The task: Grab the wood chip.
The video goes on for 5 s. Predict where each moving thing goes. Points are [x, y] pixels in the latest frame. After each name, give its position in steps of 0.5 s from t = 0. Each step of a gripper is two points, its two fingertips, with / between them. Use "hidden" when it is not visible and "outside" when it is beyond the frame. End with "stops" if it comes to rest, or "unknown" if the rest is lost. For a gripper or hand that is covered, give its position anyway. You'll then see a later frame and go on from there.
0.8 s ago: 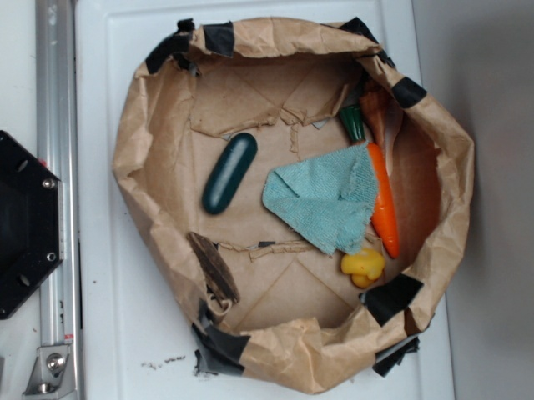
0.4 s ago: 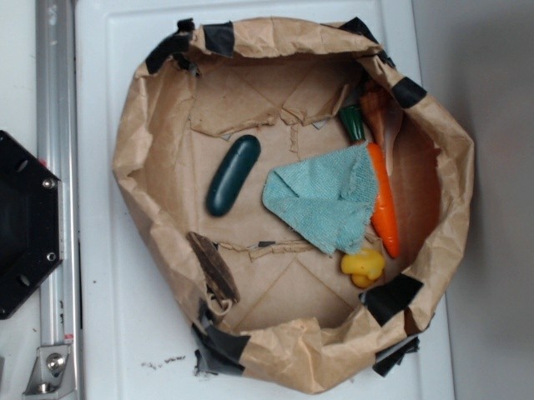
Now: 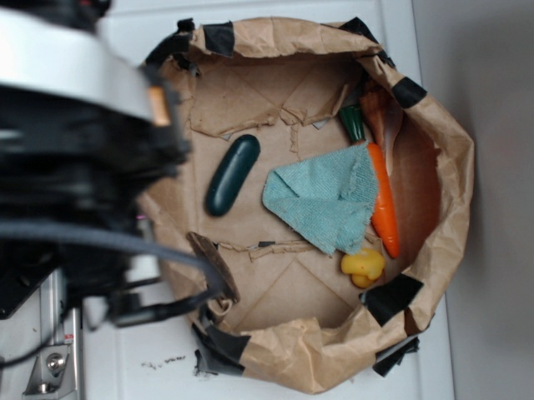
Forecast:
black robot gripper: [125, 271]/[125, 179] [210, 259]/[207, 172] [296, 247]/[289, 165] [305, 254]/[299, 175] [263, 275]/[263, 196] [227, 294]/[232, 215] [223, 293]/[226, 225] [223, 268]/[217, 198] [230, 280]/[228, 208] [229, 294]/[229, 227] [225, 300]/[228, 235]

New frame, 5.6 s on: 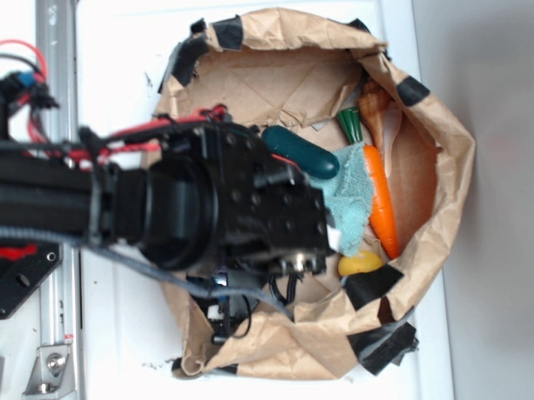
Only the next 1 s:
black robot gripper: [220, 307]/[227, 246] [216, 301]/[224, 247] [211, 288]/[218, 248]

